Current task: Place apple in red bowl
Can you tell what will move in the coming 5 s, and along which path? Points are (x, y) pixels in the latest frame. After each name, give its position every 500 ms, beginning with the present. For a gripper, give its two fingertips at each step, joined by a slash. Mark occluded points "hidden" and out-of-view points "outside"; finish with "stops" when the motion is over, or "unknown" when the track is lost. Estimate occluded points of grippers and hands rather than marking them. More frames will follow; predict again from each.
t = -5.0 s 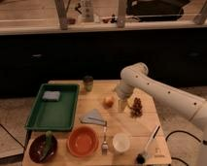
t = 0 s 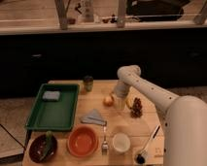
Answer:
robot's right gripper: (120, 111)/(110, 96) (121, 112)/(111, 97) (122, 112)/(111, 98) (122, 112)/(111, 98) (123, 113)/(111, 99) (123, 113)/(111, 99) (123, 113)/(111, 100) (123, 113)/(110, 100) (124, 114)/(110, 101) stops

